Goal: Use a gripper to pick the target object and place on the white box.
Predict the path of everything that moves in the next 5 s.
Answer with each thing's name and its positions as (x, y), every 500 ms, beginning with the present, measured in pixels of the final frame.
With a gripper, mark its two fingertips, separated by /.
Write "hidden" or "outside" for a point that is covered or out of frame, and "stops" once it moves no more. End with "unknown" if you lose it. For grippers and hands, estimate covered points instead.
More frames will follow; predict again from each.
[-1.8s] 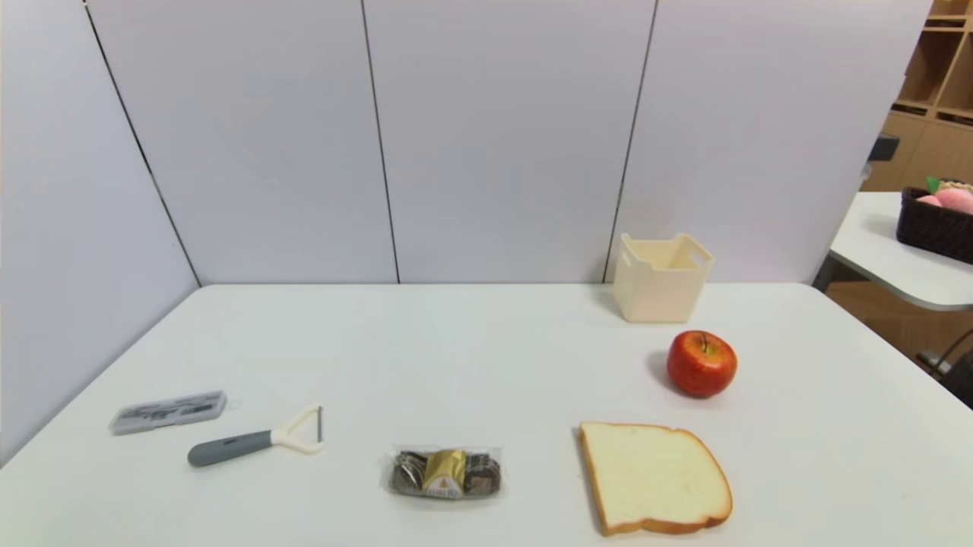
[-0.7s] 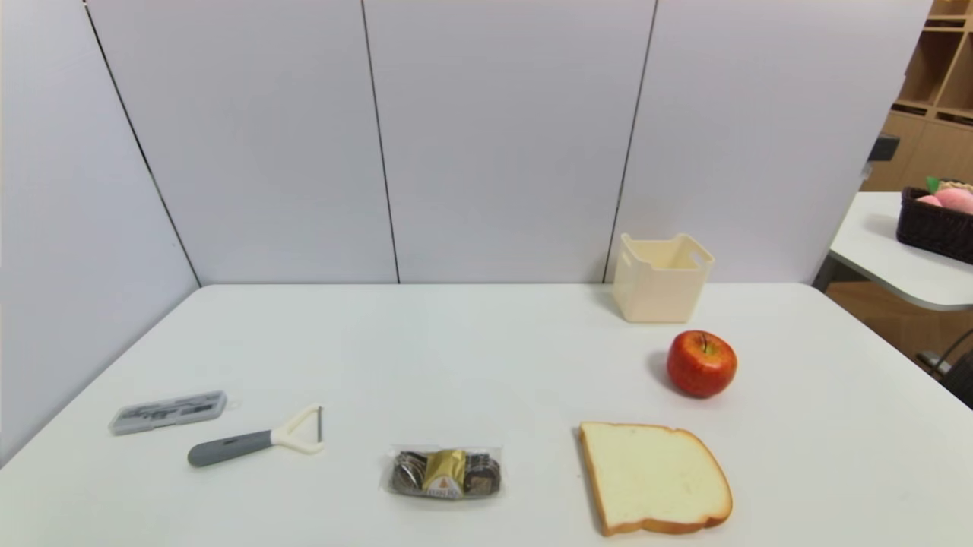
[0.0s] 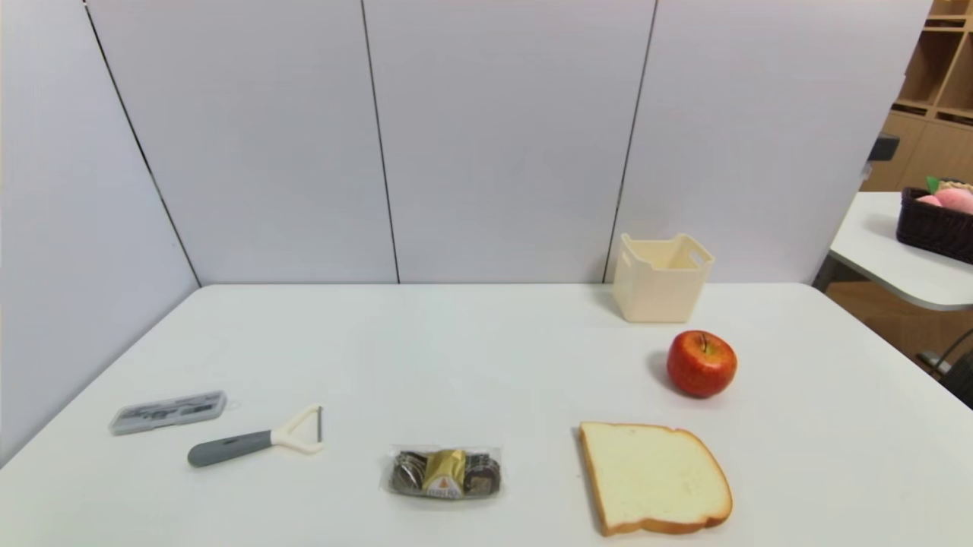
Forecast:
robot's right gripper: outside outside outside outside outside outside outside outside (918, 457)/(958, 364) (897, 481)/(928, 388) (894, 490)/(924, 397)

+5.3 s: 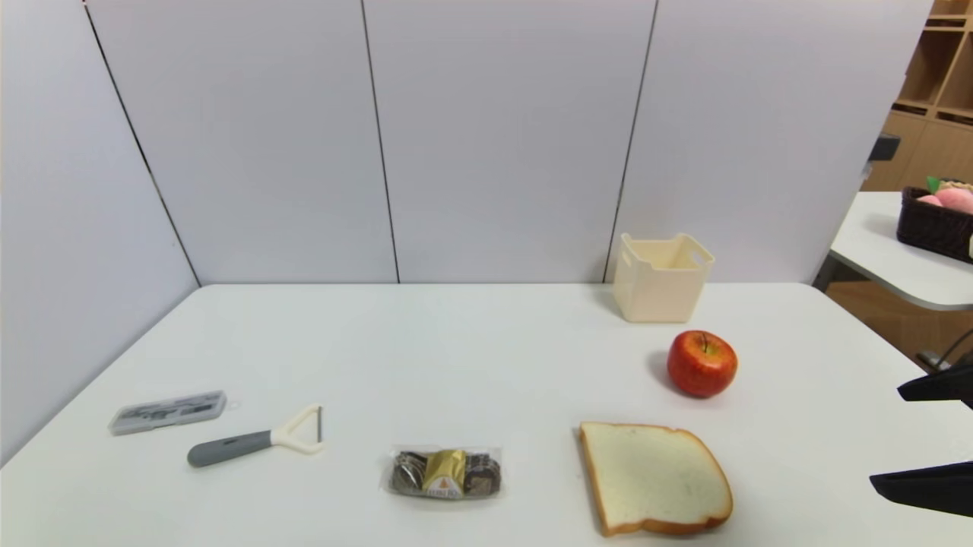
robot's right gripper: (884, 482)/(913, 390) (868, 504)/(872, 388) outside/(849, 420) outside/(759, 413) outside/(691, 406) outside/(624, 407) outside/(578, 435) outside/(513, 426) (421, 486)/(455, 388) (425, 507)/(456, 415) (434, 515)/(453, 420)

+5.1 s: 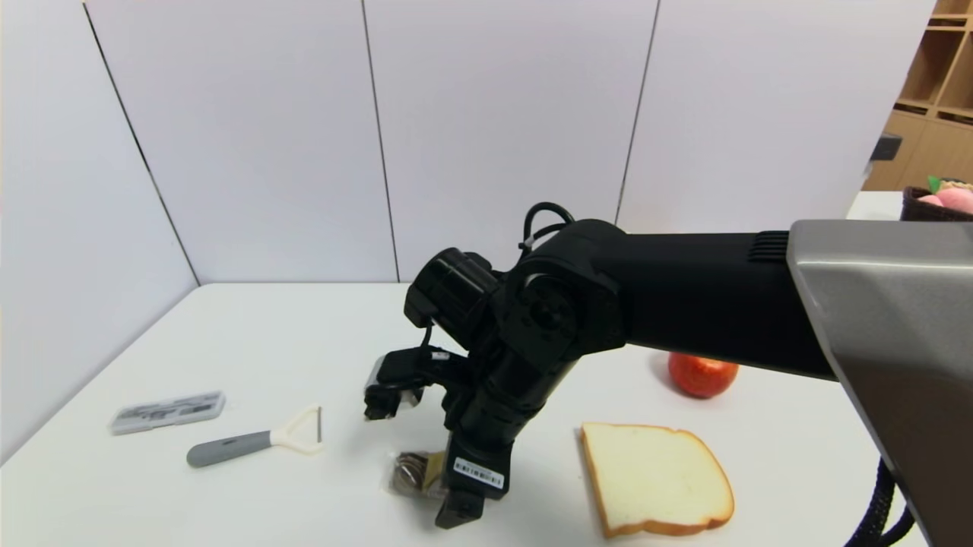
clear pack of chocolates with gold label: (444, 473) (444, 473) (444, 473) (444, 473) (444, 473) (444, 473) (444, 473) (444, 474) (444, 481) (444, 498) (444, 498)
robot's right gripper: (437, 513)/(454, 418) (481, 511)/(481, 411) (483, 514)/(483, 413) (480, 515)/(485, 416) (477, 518)/(488, 417) (476, 513)/(496, 416) (483, 529)/(501, 428) outside/(492, 445) outside/(485, 451) outside/(476, 461) outside/(452, 464)

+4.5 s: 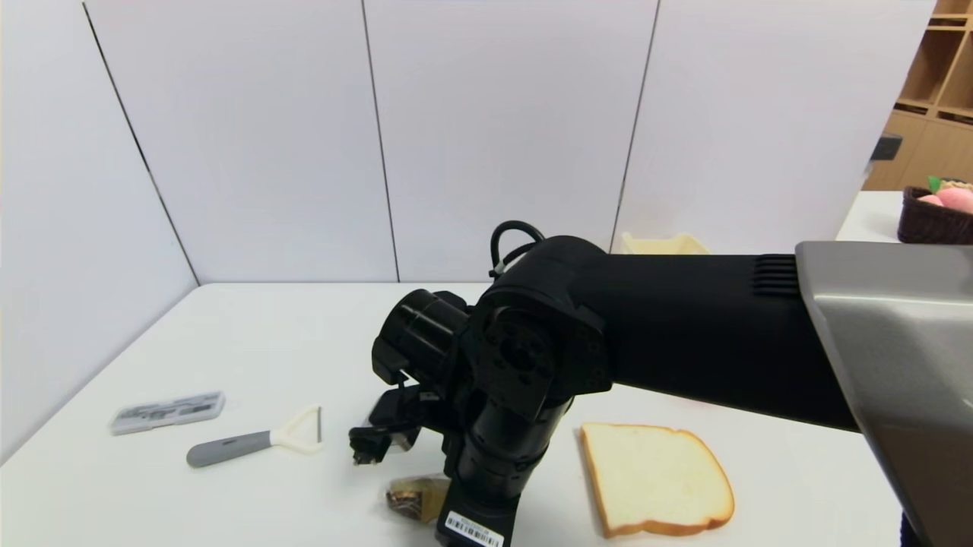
robot's right gripper: outside/(477, 461) outside/(454, 464) outside/(437, 456) outside/(442, 452) outside/(457, 454) outside/(466, 458) outside/(470, 460) outside/(471, 464) (450, 536)/(464, 486) (456, 512)/(458, 504) (455, 505)/(457, 497)

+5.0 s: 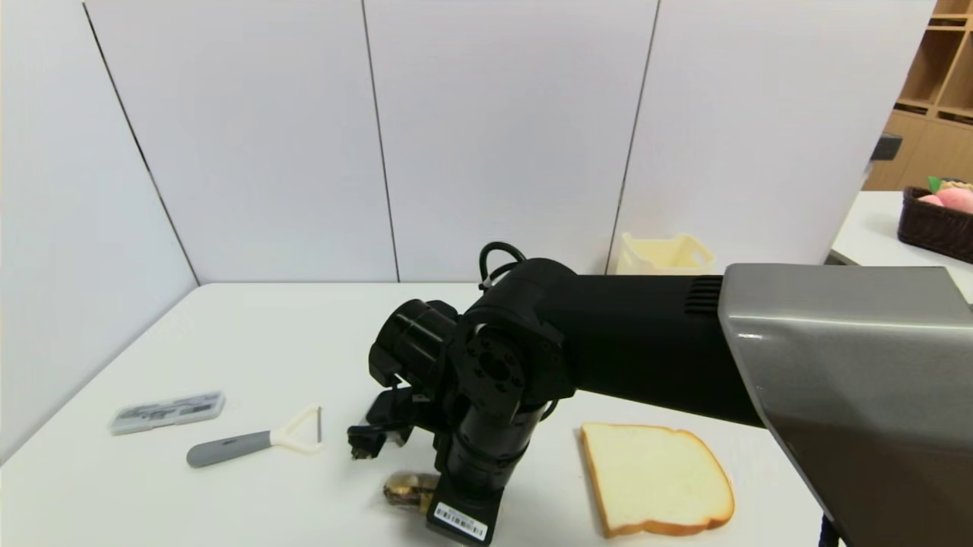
clear pack of chocolates with gold label: (441, 495) (452, 469) (468, 444) (516, 418) (566, 377) (618, 335) (668, 298) (702, 264) (692, 232) (670, 213) (656, 219)
robot's right gripper: (455, 505)/(457, 497) (460, 482)/(462, 474) (480, 454)/(482, 447) (529, 435)/(532, 427) (576, 391)/(578, 385) (624, 350)/(628, 345) (680, 306)/(684, 303) (710, 281)/(714, 278) (701, 244)/(706, 241) (674, 224)/(679, 221) (655, 227)/(659, 224)

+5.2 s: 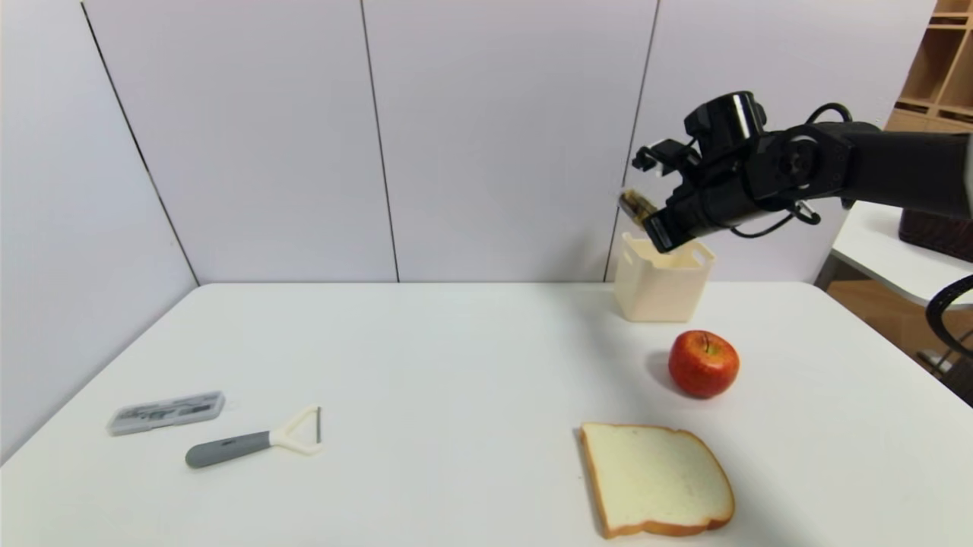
clear pack of chocolates with gold label: (649, 217) (651, 222) (664, 214) (669, 217) (677, 223) (679, 230) (680, 233) (671, 245) (673, 273) (674, 279) (674, 281)
robot's right gripper: (651, 228)/(655, 225) (650, 229)/(654, 227) (661, 217)/(666, 215) (671, 221)/(676, 219) (680, 229)/(684, 227) (680, 231)/(685, 229) (680, 239)/(684, 238) (670, 240)/(684, 236) (652, 241)/(693, 231) (654, 239)/(707, 226) (690, 213)/(758, 197)

